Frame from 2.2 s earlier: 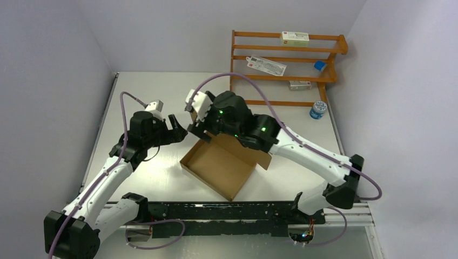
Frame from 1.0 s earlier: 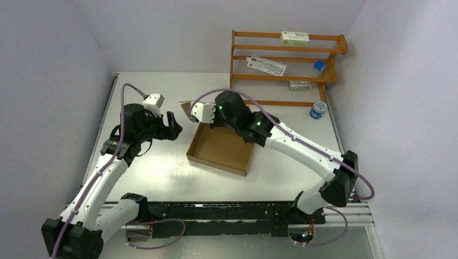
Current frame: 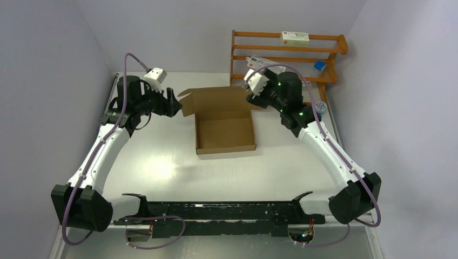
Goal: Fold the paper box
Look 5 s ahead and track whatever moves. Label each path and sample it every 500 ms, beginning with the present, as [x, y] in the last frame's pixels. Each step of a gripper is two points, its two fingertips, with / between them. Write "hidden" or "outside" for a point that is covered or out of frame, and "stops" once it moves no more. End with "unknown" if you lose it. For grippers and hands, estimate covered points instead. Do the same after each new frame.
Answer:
brown cardboard box: [223, 119] [224, 119] [224, 119] [224, 119] [226, 117] [225, 116] [226, 117] [228, 117] [229, 121] [225, 136] [223, 143]
robot's left gripper: [168, 101]/[182, 106] [177, 93]/[189, 101] [181, 91]/[191, 100] [182, 95]/[190, 103] [190, 101]/[191, 102] [193, 99]/[194, 99] [199, 99]/[200, 99] [203, 102]/[203, 102] [202, 119]/[203, 119] [198, 134]/[202, 136] [182, 136]/[194, 140]
robot's right gripper: [256, 93]/[266, 77] [261, 98]/[270, 83] [259, 96]/[262, 90] [259, 96]/[261, 91] [258, 95]/[258, 95] [254, 98]/[254, 98] [257, 99]/[257, 99] [258, 100]/[258, 100] [255, 114]/[258, 115] [243, 125]/[257, 125] [247, 134]/[265, 132]

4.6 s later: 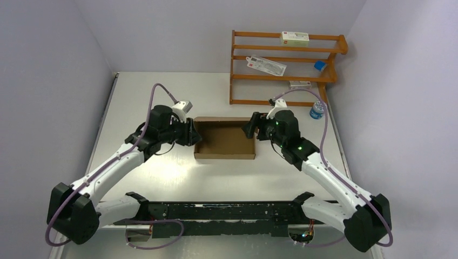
brown cardboard box: [225, 138] [223, 144] [222, 148] [222, 148] [222, 148] [226, 140] [227, 137] [226, 136] stops
robot's left gripper: [197, 136]/[202, 138] [180, 135]/[193, 140] [169, 114]/[182, 118] [183, 138]/[193, 141] [186, 154]/[194, 155] [196, 145]/[200, 146] [192, 137]/[201, 137] [197, 145]/[202, 145] [194, 143]/[203, 143] stops
robot's right gripper: [243, 126]/[258, 126] [248, 133]/[266, 131] [249, 116]/[268, 115] [245, 137]/[262, 136] [243, 151]/[258, 150] [241, 137]/[254, 137] [245, 123]/[260, 124] [250, 134]/[259, 135] [247, 134]/[260, 135] [247, 137]/[260, 137] [239, 148]/[253, 146]

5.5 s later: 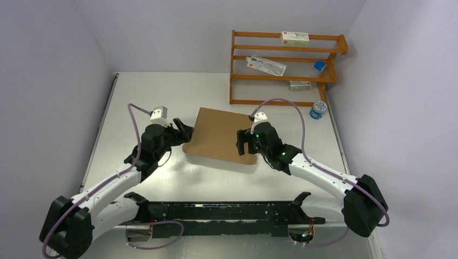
brown cardboard box: [222, 136] [222, 136] [222, 136] [219, 128] [216, 118] [215, 110] [217, 109] [217, 109] [216, 112] [215, 115] [213, 118]
robot's left gripper: [179, 130]/[192, 128] [171, 146]/[185, 141] [169, 145]/[183, 139] [169, 139]/[183, 134] [165, 128]/[179, 126] [174, 125]/[185, 124] [194, 129]/[198, 128] [201, 129]/[208, 128] [207, 122]/[216, 122] [196, 129]/[202, 128] [198, 133]/[205, 130]
robot's right gripper: [237, 144]/[254, 139] [214, 174]/[225, 156] [220, 165]/[224, 153] [223, 152]/[223, 152] [218, 129]/[218, 128] [224, 111]/[224, 111] stops

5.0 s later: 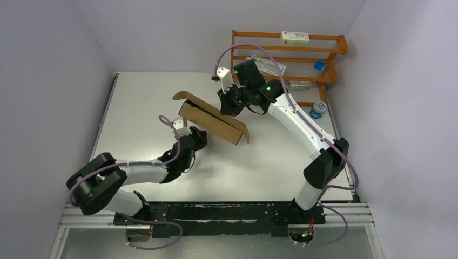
brown cardboard box: [213, 118] [213, 117] [217, 121] [218, 118] [225, 111] [231, 104] [233, 99] [233, 97] [233, 97] [234, 97] [233, 101]
robot's left gripper: [198, 132]/[205, 130] [201, 130]/[209, 128] [203, 133]/[211, 131] [195, 128]/[204, 125] [205, 132]/[212, 131] [219, 115]/[228, 114] [225, 107]/[234, 107] [220, 109]/[229, 109] [194, 95]/[205, 96] [202, 81]/[212, 85] [210, 90]/[215, 92]
robot's right gripper: [222, 113]/[222, 113] [220, 113]/[220, 113] [216, 119]/[216, 118] [221, 110]/[221, 110] [226, 103]/[227, 103] [232, 98]/[233, 97] [233, 98]/[238, 93] [239, 95]/[243, 91] stops

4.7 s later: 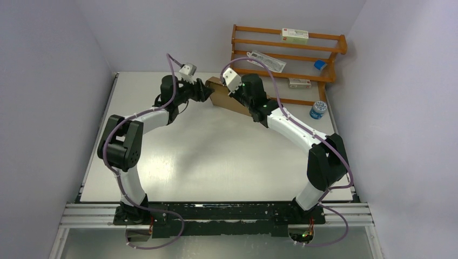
brown cardboard box: [234, 97] [232, 108] [228, 125] [222, 140] [219, 140] [217, 134] [214, 130] stops
robot's left gripper: [206, 87]/[214, 90] [208, 95]/[212, 96] [199, 111]/[205, 111] [190, 126]/[198, 126] [185, 136]/[193, 136] [185, 137]/[194, 137] [186, 135]/[195, 134] [192, 130]/[199, 129] [186, 127]/[196, 126] [169, 108]/[183, 108] [168, 97]/[184, 102]
robot's right gripper: [240, 91]/[243, 89] [239, 92]/[241, 90] [227, 105]/[229, 102] [220, 113]/[220, 112] [214, 118]/[214, 118] [212, 112]/[212, 112] [209, 113]/[209, 113] [205, 119]/[205, 119] [208, 121]/[210, 115] [222, 117]/[234, 101] [246, 118]/[262, 108]

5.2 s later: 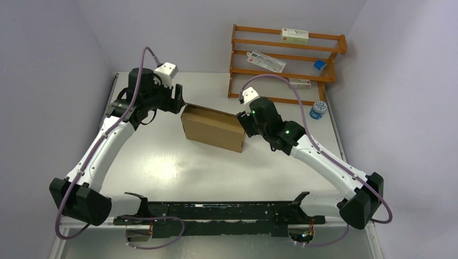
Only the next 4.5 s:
robot's left gripper: [169, 97]/[184, 103] [172, 102]/[186, 108] [173, 99]/[184, 105] [177, 102]/[180, 104] [178, 105]/[180, 106] [163, 104]/[176, 109] [165, 109]/[175, 116] [174, 117]/[175, 117] [175, 121]/[175, 121] [177, 123]/[177, 123]
robot's right gripper: [248, 123]/[261, 115] [252, 123]/[253, 122] [251, 123]/[252, 123] [251, 123]/[251, 123] [249, 124]/[249, 124] [248, 124]/[248, 124] [250, 123]/[250, 122] [248, 123]/[249, 123] [245, 124]/[245, 124] [244, 123]/[245, 123]

